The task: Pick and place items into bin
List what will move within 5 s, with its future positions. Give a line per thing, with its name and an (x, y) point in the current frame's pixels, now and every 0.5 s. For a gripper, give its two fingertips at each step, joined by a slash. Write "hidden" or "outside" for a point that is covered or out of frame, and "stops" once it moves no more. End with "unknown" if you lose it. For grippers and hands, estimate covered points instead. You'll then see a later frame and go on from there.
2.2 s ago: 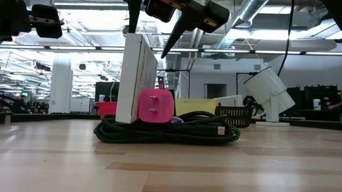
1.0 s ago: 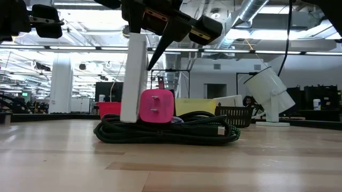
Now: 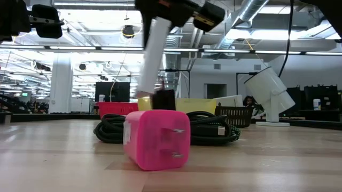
white cardboard box with cable picture: (153, 58) (183, 35) (193, 48) (197, 68) (201, 67) (212, 36) (231, 56) (226, 72) (224, 83) (224, 86) (224, 97)
robot's right gripper: (149, 49)/(157, 52) (183, 30)/(189, 31) (184, 39)/(188, 40) (193, 60)/(196, 60) (198, 58)/(201, 59) (211, 26)/(213, 27) (234, 48)/(236, 49) (219, 61)/(221, 62) (218, 74)/(220, 74) (219, 76)/(221, 76) (218, 76)/(222, 76)

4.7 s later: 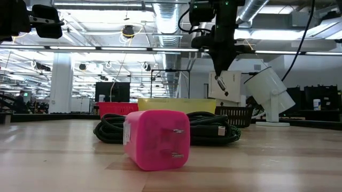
white cardboard box with cable picture: (224, 86) (224, 103) (220, 110) stops
robot's left gripper: outside outside outside outside outside outside outside (72, 8)/(72, 8) (98, 18)/(97, 17) (122, 24)/(116, 25) (118, 23)/(104, 25)
robot's right gripper: (218, 76)/(221, 76) (218, 76)/(223, 76) (218, 76)/(225, 76) (242, 67)/(246, 68) (239, 49)/(241, 52) outside/(210, 8) (203, 47)/(203, 47) outside/(213, 5) (241, 18)/(234, 28) (261, 6)/(249, 18) (280, 4)/(266, 18)

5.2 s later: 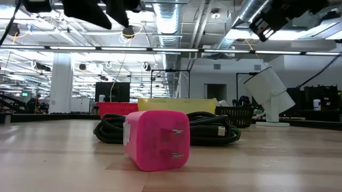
robot's left gripper: (127, 25)/(112, 27) (132, 32)/(113, 33) outside (158, 10)/(130, 10) (150, 3)/(117, 1) (167, 30)/(125, 32) (181, 22)/(135, 22) (164, 50)/(113, 53) (165, 50)/(111, 52) (161, 65)/(98, 73) (177, 78)/(118, 92)
robot's right gripper: (280, 1)/(267, 14) (281, 9)/(269, 21) (279, 25)/(268, 36) (284, 19)/(273, 32) (288, 19)/(276, 32) (288, 19)/(277, 33) (290, 20)/(279, 34) (290, 20)/(280, 34) (285, 17)/(276, 32) stops

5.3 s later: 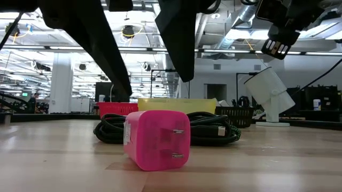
robot's left gripper: (184, 79)/(130, 92) (181, 79)/(130, 91) (188, 59)/(154, 62) (188, 59)/(158, 64) (190, 58)/(156, 62) (164, 69)/(111, 65) (177, 69)/(125, 67) (183, 67)/(131, 66) (187, 77)/(132, 78) (178, 91)/(118, 93) (174, 112)/(110, 116)
robot's right gripper: (288, 18)/(279, 33) (289, 17)/(281, 32) (291, 16)/(283, 32) (296, 19)/(288, 34) (296, 19)/(288, 34) (299, 20)/(291, 36) (303, 21)/(295, 37) (303, 21)/(294, 37) (303, 21)/(294, 37) (306, 23)/(298, 38) (305, 23)/(297, 38)

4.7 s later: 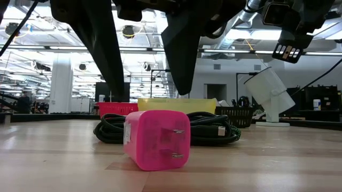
pink wall charger: (157, 140) (157, 140) (157, 140) (156, 140) (153, 128) (143, 70) (153, 30) (146, 29) (125, 60) (128, 77) (124, 105)
robot's left gripper: (179, 91)/(118, 93) (178, 111)/(116, 114) (178, 127)/(113, 131) (172, 128)/(125, 129) (170, 128)/(131, 130) (149, 66)/(120, 65) (165, 25)/(153, 24) (142, 24)/(138, 23) (128, 58)/(124, 58) (130, 74)/(128, 75) (133, 73)/(129, 75)
robot's right gripper: (306, 23)/(297, 38) (305, 23)/(297, 39) (305, 23)/(296, 39) (305, 23)/(296, 39) (305, 23)/(296, 39) (304, 23)/(297, 38) (304, 22)/(297, 38) (304, 22)/(297, 38) (296, 19)/(290, 35) stops

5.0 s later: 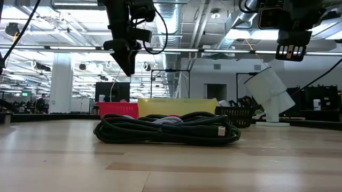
robot's left gripper: (133, 73)/(129, 75) (114, 74)/(110, 76) (125, 45)/(125, 44) (111, 5)/outside (107, 5)/(105, 0) (107, 8)/(106, 3) (104, 11)/(102, 6) (104, 11)/(103, 5) (101, 13)/(101, 7) stops
robot's right gripper: (294, 20)/(291, 36) (261, 27)/(258, 40) (231, 3)/(227, 15) (220, 3)/(217, 13) (212, 17)/(211, 18) (205, 51)/(202, 47) (228, 59)/(212, 55) (235, 82)/(213, 78) (229, 85)/(207, 81) (232, 104)/(208, 101) (231, 108)/(206, 104)

